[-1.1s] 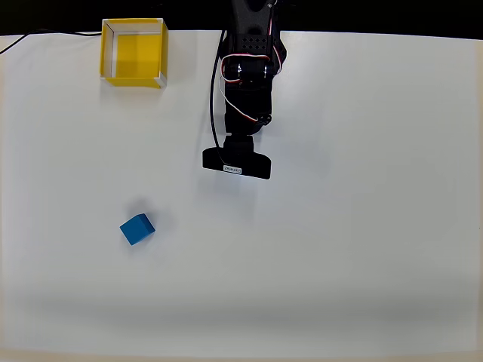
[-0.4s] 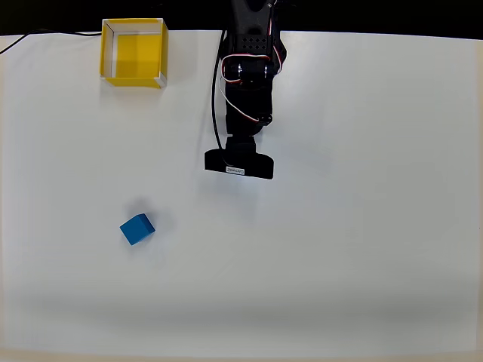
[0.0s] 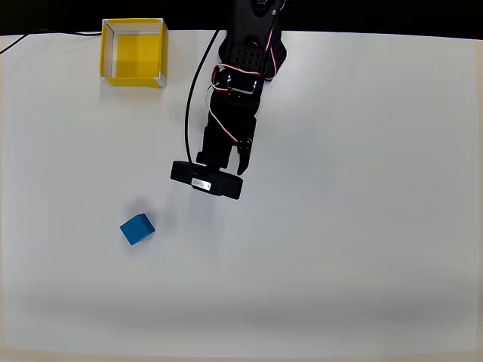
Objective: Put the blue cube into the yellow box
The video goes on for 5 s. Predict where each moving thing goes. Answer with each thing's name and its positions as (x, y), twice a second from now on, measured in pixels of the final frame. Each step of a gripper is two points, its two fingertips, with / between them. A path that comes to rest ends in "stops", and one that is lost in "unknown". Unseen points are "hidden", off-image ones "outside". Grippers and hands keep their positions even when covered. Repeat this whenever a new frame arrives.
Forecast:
blue cube: (137, 229) (137, 229) (137, 229) (137, 229) (135, 230) (129, 233) (123, 236) (105, 235) (64, 178) (54, 68) (76, 42)
gripper: (221, 170)/(234, 173) (156, 205)/(191, 227) (117, 209)/(150, 238) (111, 221)/(144, 250) (117, 228)/(145, 252) (117, 230)/(135, 245) (114, 233)/(129, 245) (102, 232)/(117, 246) (58, 177)/(69, 195) (56, 54)/(55, 76) (106, 17)/(100, 36)

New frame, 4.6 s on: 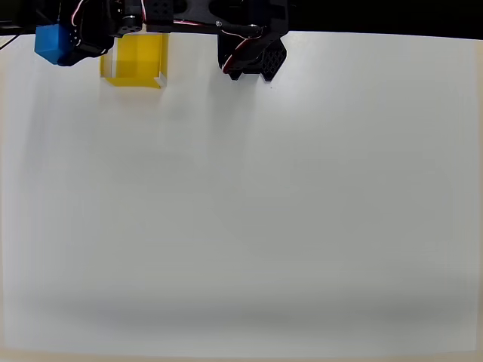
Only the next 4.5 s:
blue cube: (54, 44) (81, 42) (109, 40) (128, 41) (135, 46) (139, 49) stops
gripper: (61, 35)/(59, 56) (114, 19)/(108, 38) (139, 31)/(135, 50) (136, 35)/(132, 53) (141, 36)/(135, 70) (126, 16)/(119, 55) (115, 44)/(117, 77) (158, 138)/(158, 138) (221, 162)/(221, 162) (239, 141)/(239, 141)

